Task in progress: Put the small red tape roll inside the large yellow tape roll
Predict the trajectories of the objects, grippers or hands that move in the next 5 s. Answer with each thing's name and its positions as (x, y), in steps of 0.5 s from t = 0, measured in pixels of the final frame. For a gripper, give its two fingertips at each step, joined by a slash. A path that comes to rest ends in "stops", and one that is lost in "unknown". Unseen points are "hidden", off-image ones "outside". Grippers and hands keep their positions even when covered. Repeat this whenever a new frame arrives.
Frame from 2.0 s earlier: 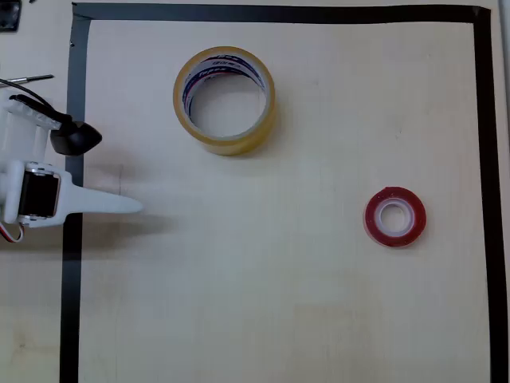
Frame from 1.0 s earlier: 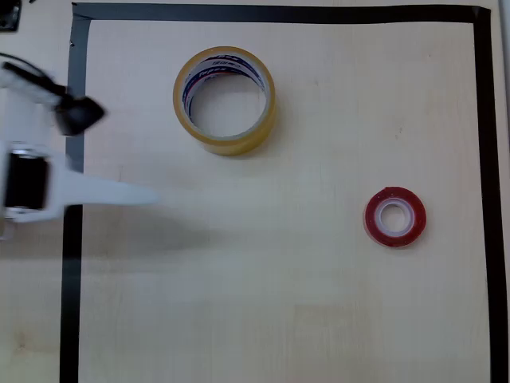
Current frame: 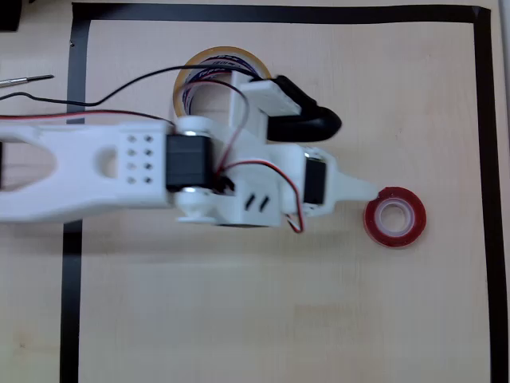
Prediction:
small red tape roll: (395, 217) (395, 217) (395, 217) (395, 217) (387, 205) (385, 202) (380, 200) (346, 205) (325, 203) (306, 188) (300, 188)
large yellow tape roll: (225, 101) (225, 101) (225, 101) (225, 101) (225, 101) (225, 101) (225, 101) (225, 101) (224, 100) (219, 95) (207, 83)
gripper: (337, 190)/(369, 193) (353, 196)/(385, 198) (364, 193)/(404, 196) (352, 190)/(376, 192) (362, 193)/(362, 193) (405, 191)/(405, 191) (375, 199)/(375, 199) (330, 201)/(330, 201) (308, 206)/(308, 206) (293, 202)/(298, 203) (296, 172)/(314, 171)

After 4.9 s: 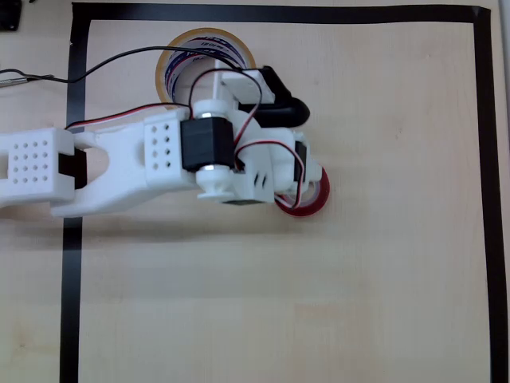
small red tape roll: (300, 188) (300, 188) (300, 188) (300, 188) (300, 188) (300, 188) (300, 188) (290, 184) (286, 183) (243, 120) (206, 68)
gripper: (292, 176)/(309, 177) (299, 196)/(316, 197) (253, 208)/(273, 203) (279, 171)/(299, 160) (269, 182)/(288, 171) (261, 198)/(285, 186) (269, 198)/(293, 185) (267, 204)/(278, 198) (264, 203)/(273, 198) (229, 160)/(239, 154) (177, 93)/(187, 87)

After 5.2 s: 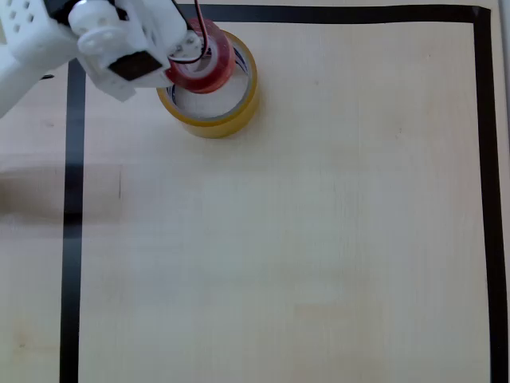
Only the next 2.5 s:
small red tape roll: (198, 56) (200, 64) (208, 74) (217, 81) stops
gripper: (171, 82)/(181, 76) (174, 91)/(183, 86) (180, 94)/(191, 87) (193, 104)/(208, 96) (166, 142)/(176, 138) (128, 219)/(130, 223)

